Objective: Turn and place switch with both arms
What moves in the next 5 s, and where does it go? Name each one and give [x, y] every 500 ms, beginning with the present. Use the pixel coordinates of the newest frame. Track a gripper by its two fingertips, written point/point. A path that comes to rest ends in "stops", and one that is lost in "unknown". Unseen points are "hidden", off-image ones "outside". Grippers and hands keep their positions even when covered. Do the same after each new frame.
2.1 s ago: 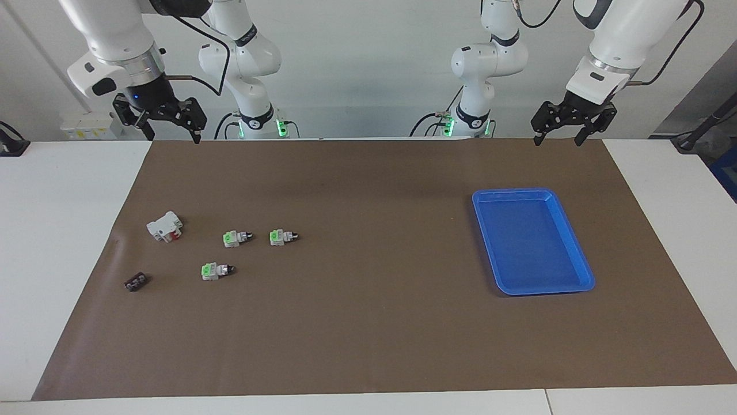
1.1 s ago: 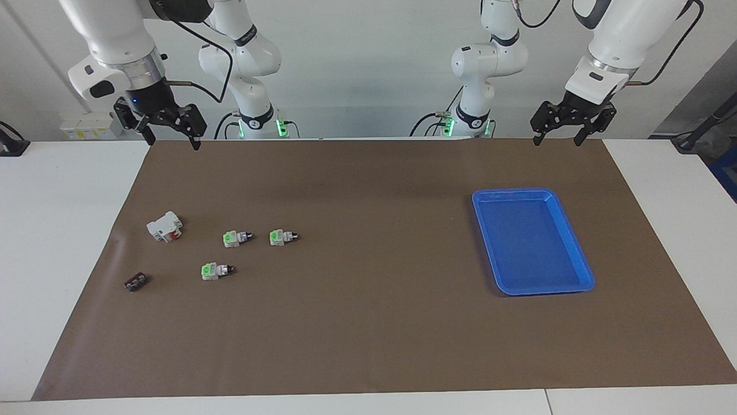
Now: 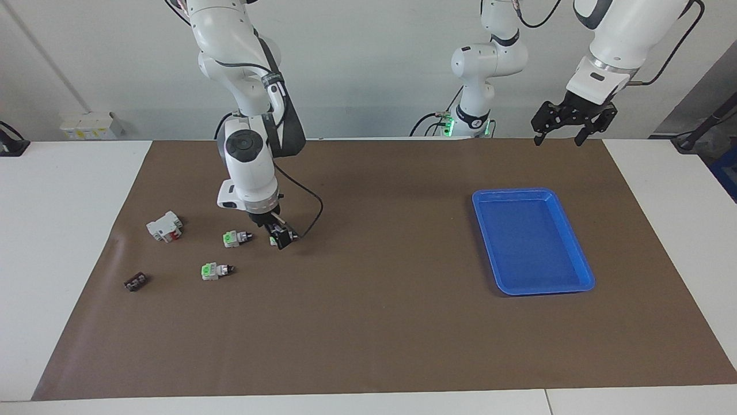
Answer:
green and white selector switch: [283, 237] [283, 237] [283, 237] [285, 236] [296, 230] [333, 211] [402, 185] [436, 167] [444, 154] stops
robot's left gripper: [539, 142]/[577, 142] [539, 142]/[578, 142] [539, 142]/[578, 142] [540, 142]/[578, 142] [541, 142]/[579, 141] [536, 140]/[575, 140] [511, 136]/[545, 143] [486, 146]/[514, 158] [469, 137]/[490, 156] [462, 134]/[479, 152] [455, 137]/[470, 153]
robot's right gripper: [262, 227]/[282, 247] [267, 225]/[282, 247] [269, 226]/[281, 248] [274, 231]/[281, 246] [287, 231]/[291, 242] [329, 212]/[331, 224] [417, 183]/[418, 194] [431, 170]/[432, 181] [438, 156]/[441, 167] stops

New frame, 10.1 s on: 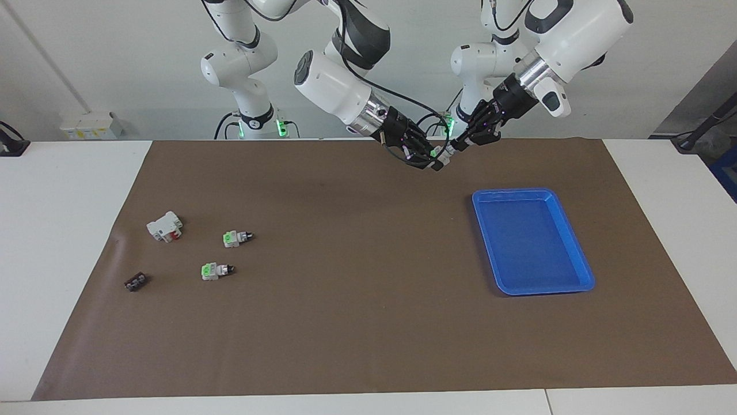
green and white selector switch: [446, 153] [444, 153] [445, 155] [446, 156] [450, 159] [478, 174] [525, 184] [547, 203] [550, 217] [541, 230] [539, 244]
robot's left gripper: [459, 148]/[458, 145] [458, 148]/[457, 145] [459, 148]/[457, 145] [459, 149]/[457, 145] [460, 149]/[458, 146] [489, 164]/[486, 161] [545, 174]/[543, 171] [566, 193]/[565, 191] [566, 208]/[568, 206] [556, 213]/[566, 209] [535, 207]/[565, 202]
robot's right gripper: [439, 157]/[441, 167] [438, 157]/[441, 167] [439, 158]/[441, 169] [439, 159]/[441, 169] [440, 159]/[442, 170] [431, 152]/[436, 172] [373, 184]/[388, 199] [265, 213]/[297, 220] [173, 187]/[211, 192] [130, 146]/[171, 152] [136, 144]/[178, 149]

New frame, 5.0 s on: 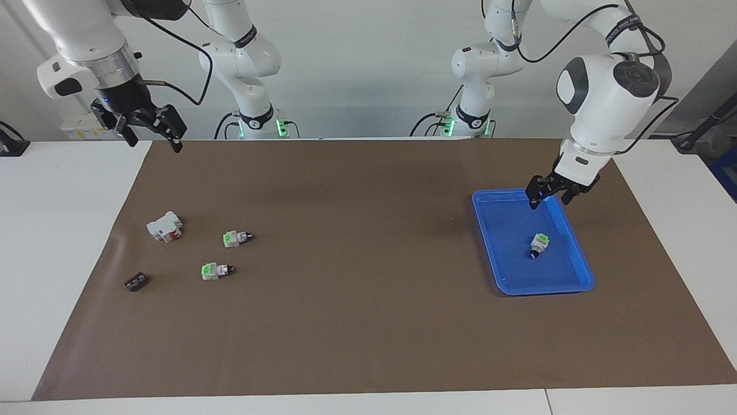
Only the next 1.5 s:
robot's left gripper: [535, 207]/[565, 202] [531, 170]/[565, 168] [532, 150]/[573, 149] [533, 158]/[575, 159]
robot's right gripper: [136, 144]/[178, 149] [150, 142]/[192, 147] stops

